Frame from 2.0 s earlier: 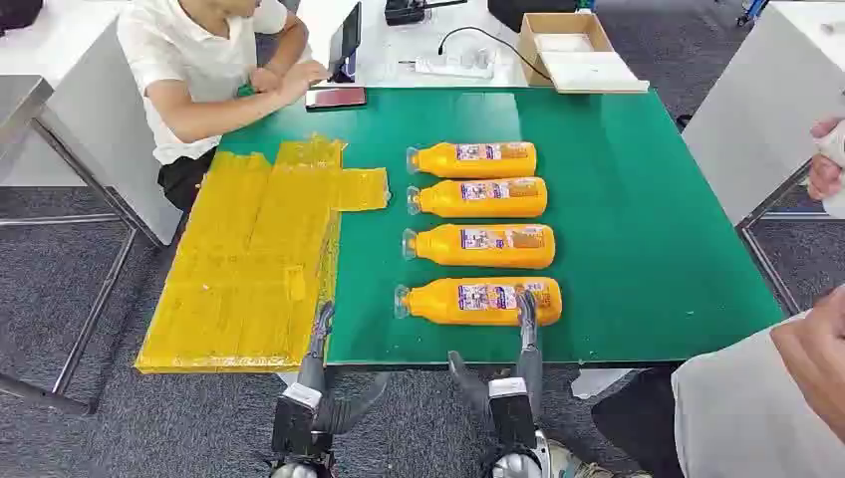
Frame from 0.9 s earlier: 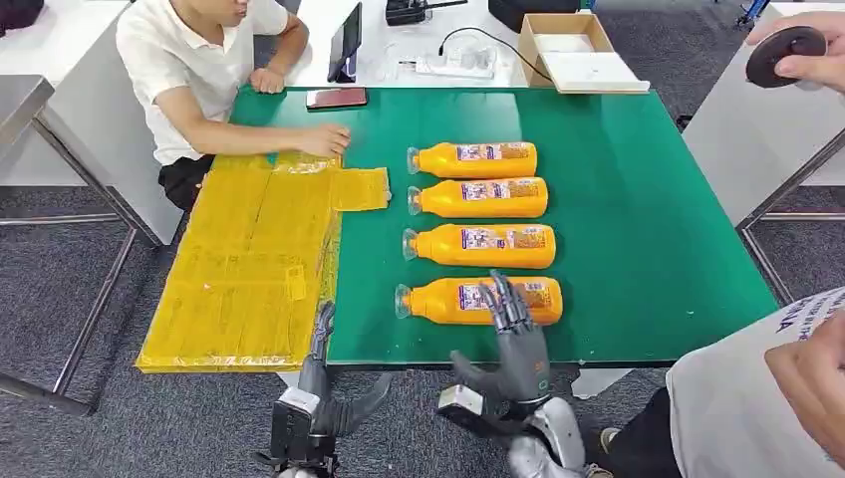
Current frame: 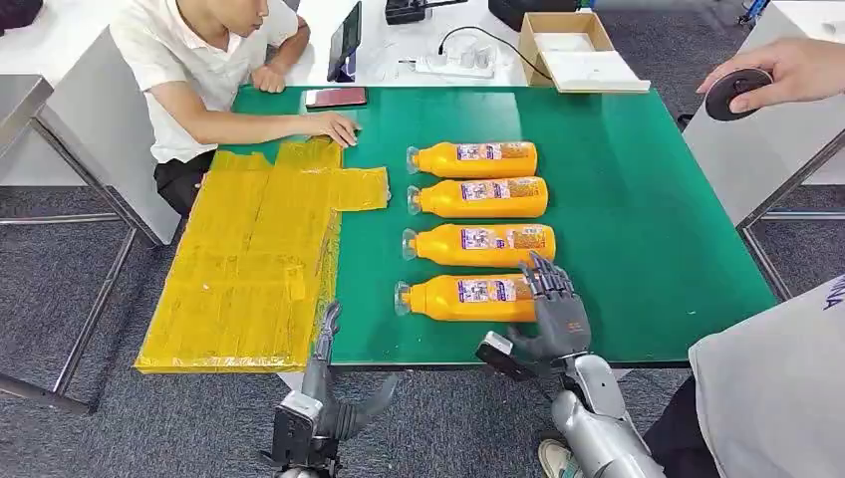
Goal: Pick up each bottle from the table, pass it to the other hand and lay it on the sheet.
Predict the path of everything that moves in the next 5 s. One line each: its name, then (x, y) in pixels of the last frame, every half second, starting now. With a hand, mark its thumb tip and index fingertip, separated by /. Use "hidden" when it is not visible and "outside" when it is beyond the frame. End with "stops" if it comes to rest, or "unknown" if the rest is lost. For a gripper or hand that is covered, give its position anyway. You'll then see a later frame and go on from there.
orange detergent bottle: (482, 298) (481, 297) (480, 293) (471, 286) (449, 287) (436, 271) (325, 331) (293, 355) (267, 338) (241, 321) (215, 304)
round black and white device: (739, 94) (729, 119) (743, 133) (753, 135) hidden hidden hidden hidden hidden hidden (758, 222)
left robot hand: (395, 378)/(337, 302) (400, 378)/(341, 300) (401, 376)/(341, 297) (396, 371)/(336, 293) (365, 357)/(303, 294) (343, 355)/(291, 310) (359, 366)/(312, 301) (358, 364)/(318, 304) (331, 346)/(293, 297) (305, 328)/(267, 290) (279, 310)/(242, 283)
right robot hand: (508, 327)/(522, 264) (499, 326)/(510, 257) (495, 319)/(501, 260) (487, 313)/(493, 264) (475, 319)/(475, 268) (450, 314)/(473, 263) (371, 371)/(368, 304) (351, 391)/(338, 321) (353, 401)/(342, 323) (355, 410)/(346, 324) (357, 420)/(350, 326)
seated person's left-in-image hand: (346, 119)/(362, 129) (349, 121)/(364, 135) (345, 125)/(364, 133) (345, 129)/(365, 138) (343, 127)/(362, 136) (345, 121)/(363, 131) (346, 121)/(364, 133) (345, 121)/(363, 132) (383, 157)/(401, 169) (422, 192)/(438, 205) (461, 227)/(475, 242)
standing person's hand: (730, 107)/(698, 91) (720, 133)/(698, 111) (733, 147)/(715, 125) (764, 123)/(742, 121) (838, 58)/(826, 101) (841, 165)/(832, 195) outside outside outside outside (700, 181)/(692, 209)

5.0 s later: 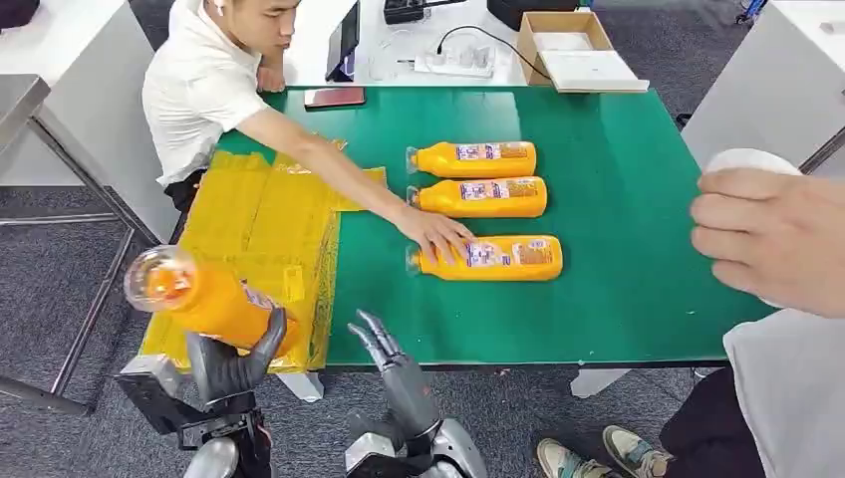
orange detergent bottle: (215, 304) (252, 293) (276, 284) (283, 280) (283, 280) (283, 280) (283, 280) (283, 280) (283, 280) (292, 285) (285, 194)
orange detergent bottle: (487, 257) (490, 280) (492, 292) (492, 294) (492, 294) (492, 294) (492, 294) (492, 294) (492, 294) (495, 281) (476, 289)
round black and white device: (758, 222) (709, 233) (753, 224) hidden hidden hidden (816, 46) (788, 54) (751, 90) (745, 100) hidden
left robot hand: (279, 310)/(242, 283) (276, 311)/(259, 268) (283, 304)/(281, 253) (287, 301)/(293, 248) (286, 310)/(275, 248) (288, 324)/(244, 246) (291, 346)/(223, 256) (313, 353)/(242, 263) (323, 355)/(256, 261) (338, 360)/(280, 264) (330, 349)/(263, 265)
right robot hand: (357, 420)/(350, 326) (379, 406)/(379, 311) (381, 402)/(384, 307) (376, 403)/(381, 309) (396, 394)/(407, 305) (429, 379)/(449, 299) (495, 363)/(511, 292) (520, 335)/(531, 272) (518, 324)/(519, 259) (516, 309)/(528, 257) (510, 322)/(514, 269)
seated person's left-in-image hand: (461, 227)/(475, 242) (400, 157)/(412, 167) (303, 90)/(314, 100) (266, 62)/(279, 76) (271, 65)/(284, 76) (265, 73)/(278, 75) (261, 79)/(273, 74) (265, 61)/(277, 74) (246, 92)/(255, 104) (257, 254)/(252, 275) (246, 164)/(245, 182)
seated person's right-in-image hand: (255, 77)/(260, 90) (254, 77)/(258, 90) (243, 65)/(250, 82) (247, 44)/(256, 63) (249, 48)/(256, 67) (242, 68)/(244, 88) (239, 85)/(236, 106) (259, 48)/(264, 74) (256, 40)/(268, 58) (279, 38)/(294, 49) (256, 81)/(267, 96)
standing person's hand: (700, 181)/(692, 209) (652, 194)/(641, 219) (694, 179)/(674, 204) (784, 129)/(765, 161) (820, 90)/(804, 111) (827, 65)/(807, 60) (811, 59)/(783, 40) (778, 71)/(753, 48) (741, 106)/(727, 82) (733, 114)/(725, 86) outside

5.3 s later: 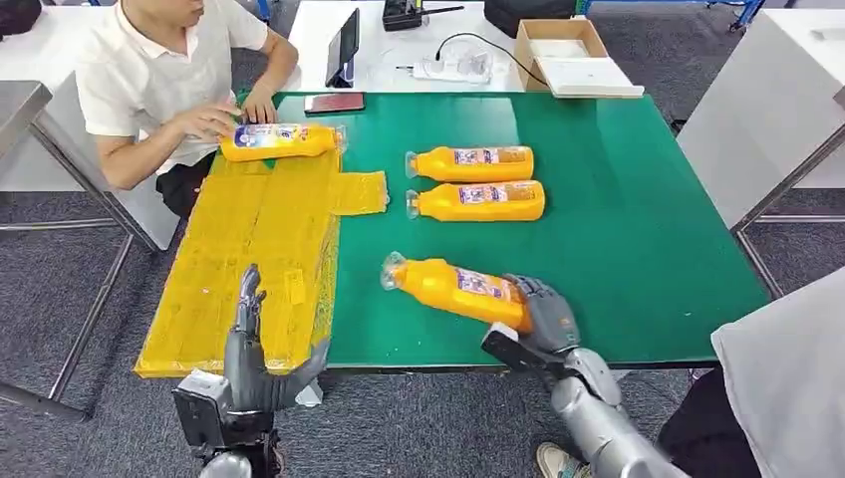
orange detergent bottle: (465, 293) (411, 285) (350, 323) (309, 341) (293, 327) (293, 293) (272, 288) (271, 281) (273, 280) stops
round black and white device: hidden hidden hidden hidden hidden (782, 271) (771, 215) (828, 155) hidden hidden hidden
left robot hand: (325, 342)/(253, 265) (337, 347)/(283, 285) (358, 363)/(313, 294) (360, 365)/(329, 305) (339, 346)/(310, 308) (297, 326)/(275, 268) (281, 310)/(271, 258) (280, 297)/(279, 242) (283, 291)/(283, 239) (281, 294)/(255, 216) (272, 287)/(217, 197)
right robot hand: (506, 330)/(506, 276) (444, 333)/(459, 271) (395, 368)/(391, 303) (360, 395)/(344, 323) (325, 421)/(335, 325) (341, 436)/(334, 351) (360, 429)/(351, 340) (368, 419)/(362, 335) (372, 414)/(368, 331) (383, 409)/(379, 329) (387, 414)/(392, 327)
seated person's left-in-image hand: (239, 110)/(240, 127) (325, 161)/(331, 169) (327, 162)/(333, 169) (327, 162)/(334, 169) (327, 162)/(334, 169) (327, 161)/(334, 168) (326, 162)/(333, 169) (327, 163)/(334, 170) (327, 164)/(334, 170) (324, 160)/(331, 166) (410, 189)/(416, 202)
seated person's right-in-image hand: (243, 107)/(251, 124) (244, 102)/(248, 119) (231, 102)/(232, 121) (223, 102)/(220, 121) (220, 99)/(215, 120) (220, 102)/(218, 121) (225, 105)/(221, 121) (226, 108)/(222, 123) (227, 106)/(222, 123) (226, 102)/(222, 119) (232, 97)/(227, 113)
standing person's hand: outside outside outside outside outside (718, 250)/(710, 285) (700, 174)/(684, 202) (764, 104)/(738, 136) outside outside outside

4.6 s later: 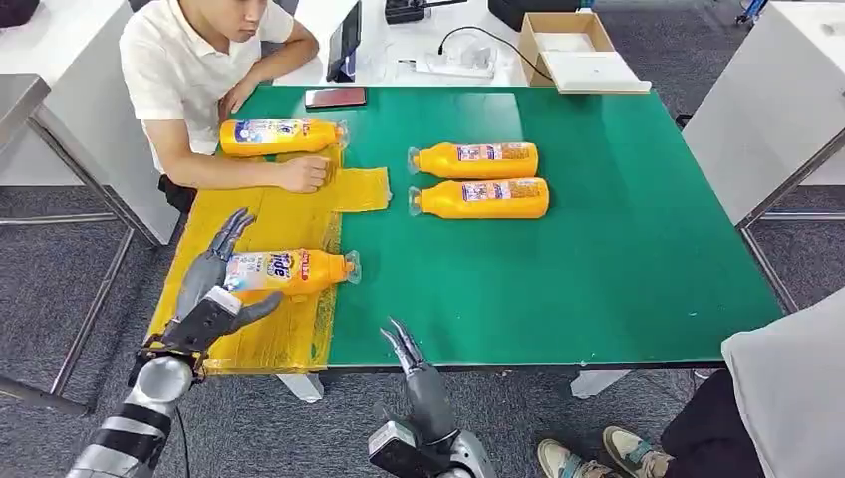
orange detergent bottle: (273, 275) (275, 275) (274, 275) (274, 268) (277, 229) (281, 191) (284, 161) stops
orange detergent bottle: (481, 199) (486, 206) (489, 262) (491, 306) (487, 303) (484, 301) (483, 296) (488, 283) (484, 284) (479, 289) (421, 298)
round black and white device: hidden hidden hidden (797, 33) (780, 58) (762, 83) (748, 101) (745, 93) hidden hidden hidden
left robot hand: (280, 294)/(248, 210) (271, 285)/(209, 194) (291, 317)/(225, 239) (308, 343)/(238, 274) (311, 339)/(241, 270) (314, 335)/(243, 266) (321, 333)/(253, 264) (341, 343)/(292, 267) (339, 340)/(289, 265) (331, 334)/(275, 260) (346, 345)/(290, 275)
right robot hand: (385, 408)/(382, 329) (387, 416)/(395, 326) (474, 376)/(489, 298) (541, 342)/(561, 275) (526, 337)/(543, 272) (510, 333)/(524, 268) (500, 326)/(512, 265) (514, 313)/(523, 261) (516, 316)/(523, 265) (515, 324)/(520, 271) (457, 337)/(460, 275)
seated person's left-in-image hand: (323, 158)/(330, 165) (432, 197)/(437, 211) (386, 227)/(388, 252) (346, 249)/(346, 280) (334, 237)/(335, 260) (321, 225)/(323, 240) (312, 216)/(315, 225) stops
standing person's hand: outside outside outside (782, 44)/(764, 22) (766, 71)/(750, 46) (750, 97)/(735, 70) (736, 117)/(723, 88) (735, 105)/(719, 81) outside outside outside

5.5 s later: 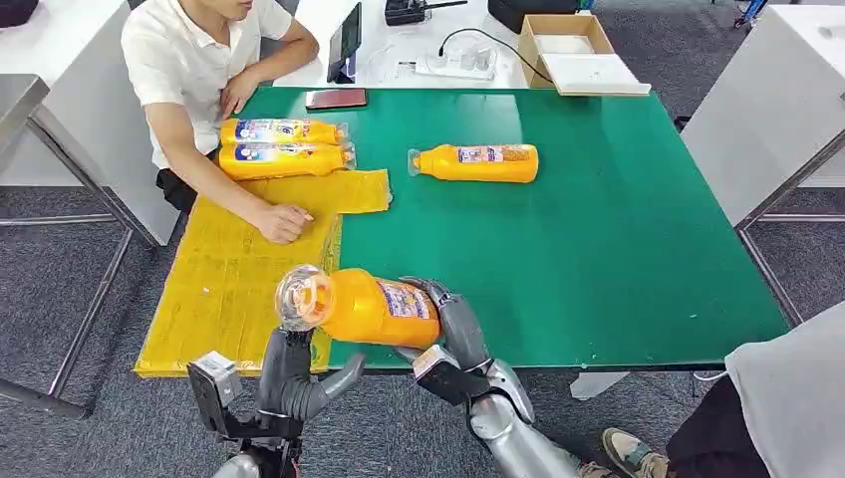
orange detergent bottle: (363, 308) (333, 324) (311, 337) (295, 338) (268, 330) (240, 321) (247, 312) (254, 303) (263, 296) (275, 293) (278, 295)
orange detergent bottle: (475, 162) (475, 162) (475, 162) (475, 162) (475, 162) (475, 162) (476, 164) (476, 165) (478, 170) (483, 202) (486, 266)
left robot hand: (360, 355)/(306, 290) (352, 358)/(308, 277) (349, 358)/(317, 278) (340, 347)/(315, 289) (307, 331)/(280, 287) (275, 314)/(246, 284) (277, 316)/(260, 278) (280, 317)/(274, 273) (294, 320)/(295, 265) (329, 340)/(327, 264) (336, 339)/(301, 250)
right robot hand: (399, 350)/(400, 279) (379, 365)/(365, 298) (365, 377)/(344, 309) (363, 390)/(348, 314) (366, 409)/(354, 325) (370, 429)/(360, 337) (382, 419)/(378, 330) (395, 409)/(395, 324) (404, 401)/(407, 319) (407, 396)/(412, 318) (408, 399)/(417, 320)
seated person's left-in-image hand: (308, 213)/(312, 221) (233, 194)/(243, 198) (191, 184)/(204, 183) (233, 177)/(247, 173) (330, 161)/(350, 154) (426, 145)/(453, 135) (426, 154)/(453, 141) (426, 164)/(454, 147) (427, 176)/(455, 156) (426, 213)/(453, 193) (417, 263)/(440, 250)
seated person's right-in-image hand: (226, 98)/(220, 118) (226, 98)/(221, 117) (226, 98)/(222, 116) (226, 98)/(222, 116) (227, 98)/(223, 116) (228, 99)/(224, 116) (229, 100)/(225, 117) (230, 101)/(225, 118) (234, 99)/(229, 117) (238, 95)/(236, 113) (238, 96)/(237, 114)

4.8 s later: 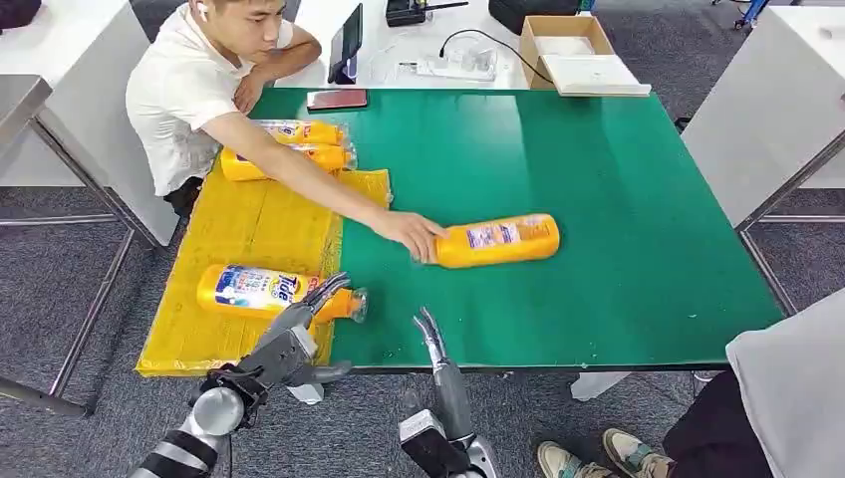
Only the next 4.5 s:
orange detergent bottle: (279, 293) (277, 297) (276, 257) (275, 217) (275, 193) stops
orange detergent bottle: (488, 242) (483, 302) (483, 302) (483, 302) (483, 299) (483, 292) (478, 283) (467, 276) (448, 276) (414, 273)
round black and white device: hidden hidden hidden hidden (766, 80) (771, 84) (781, 78) (791, 65) hidden hidden
left robot hand: (350, 366)/(346, 275) (314, 298)/(232, 214) (289, 301)/(200, 216) (264, 305)/(168, 218) (255, 307)/(157, 219) (268, 307)/(178, 218) (277, 306)/(194, 217) (280, 303)/(201, 218) (304, 316)/(233, 235) (359, 354)/(306, 276)
right robot hand: (407, 393)/(415, 317) (409, 407)/(420, 324) (442, 379)/(453, 302) (475, 351)/(486, 281) (494, 330)/(504, 266) (490, 321)/(501, 261) (491, 311)/(496, 257) (491, 306)/(488, 258) (471, 308)/(472, 256) (436, 310)/(444, 249)
seated person's left-in-image hand: (424, 251)/(448, 235) (407, 280)/(428, 273) (333, 267)/(346, 270) (259, 255)/(264, 267) (218, 248)/(218, 267) (224, 251)/(224, 270) (222, 253)/(218, 274) (210, 255)/(204, 276) (212, 256)/(206, 275) (221, 258)/(215, 274)
seated person's right-in-image hand: (239, 95)/(239, 112) (236, 98)/(235, 118) (234, 99)/(232, 118) (231, 100)/(229, 119) stops
standing person's hand: outside outside outside outside (759, 92)/(728, 78) (764, 93)/(737, 85) (774, 83)/(747, 83) (784, 66)/(754, 73) outside outside

